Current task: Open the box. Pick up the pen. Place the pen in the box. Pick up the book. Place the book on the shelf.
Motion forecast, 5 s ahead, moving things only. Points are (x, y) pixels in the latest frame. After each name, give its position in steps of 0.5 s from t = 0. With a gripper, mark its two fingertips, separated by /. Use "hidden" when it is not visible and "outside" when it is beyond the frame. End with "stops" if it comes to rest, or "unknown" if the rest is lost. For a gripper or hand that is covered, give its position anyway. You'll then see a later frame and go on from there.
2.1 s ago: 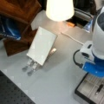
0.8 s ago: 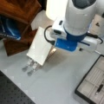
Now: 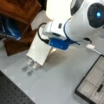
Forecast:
gripper: (51, 39)/(65, 44) (48, 40)/(61, 45) (49, 39)/(60, 44) (49, 38)/(59, 43) (48, 37)/(58, 43) (47, 38)/(56, 43) (47, 38)/(55, 43) (49, 38)/(54, 42) (51, 39)/(51, 40) (50, 39)/(51, 40) (49, 40)/(50, 40)

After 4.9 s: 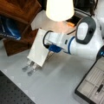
white book: (41, 47) (41, 47) (41, 43) (43, 39) (44, 34) (45, 29) (45, 23) (44, 18) (43, 14) (40, 11) (36, 8)
gripper: (50, 39)/(50, 40) (49, 39)/(49, 40) (49, 35)/(49, 35) (50, 31)/(50, 31) (52, 24)/(53, 25) (51, 19)/(52, 19) (53, 10)/(55, 11) (54, 4)/(55, 5) outside/(53, 0) outside outside

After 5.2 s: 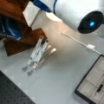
white book: (34, 7) (30, 4) (28, 4) (29, 2) (29, 3) (30, 4) (31, 5) stops
gripper: outside outside outside outside outside outside outside outside/(56, 5) (53, 5)/(67, 15) (55, 20)/(71, 29) (54, 30)/(70, 38)

